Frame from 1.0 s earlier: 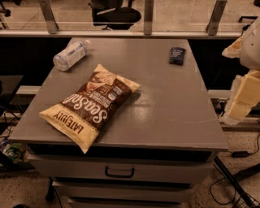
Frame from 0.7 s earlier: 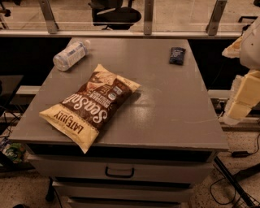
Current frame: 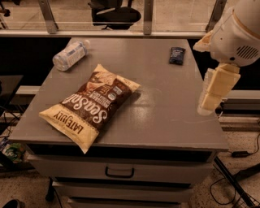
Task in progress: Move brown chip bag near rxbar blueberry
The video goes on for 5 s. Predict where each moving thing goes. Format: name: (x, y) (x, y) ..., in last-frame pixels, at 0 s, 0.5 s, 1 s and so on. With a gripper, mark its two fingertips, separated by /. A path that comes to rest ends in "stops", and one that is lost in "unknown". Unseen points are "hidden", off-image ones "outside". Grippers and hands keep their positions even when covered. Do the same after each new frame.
brown chip bag: (92, 106) (92, 106) (92, 106) (92, 106) (92, 105) (92, 104) (92, 104) (100, 91) (107, 78) (115, 62) (123, 47)
robot gripper: (204, 113)/(194, 48) (176, 111)/(163, 49) (149, 110)/(132, 51) (128, 106)/(108, 53) (118, 105)/(99, 62) (115, 106)/(97, 73) (111, 106)/(95, 84) (116, 90)/(103, 76) (121, 74)/(112, 67) (127, 58)/(121, 53) (134, 44)/(130, 40)

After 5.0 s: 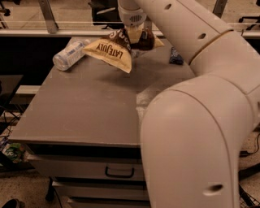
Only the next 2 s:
brown chip bag: (123, 47) (132, 47) (137, 48) (140, 49) (141, 51)
robot gripper: (134, 44)/(130, 40) (143, 45)/(140, 41) (147, 47)/(145, 42) (150, 49)/(147, 43) (150, 51)/(149, 41)

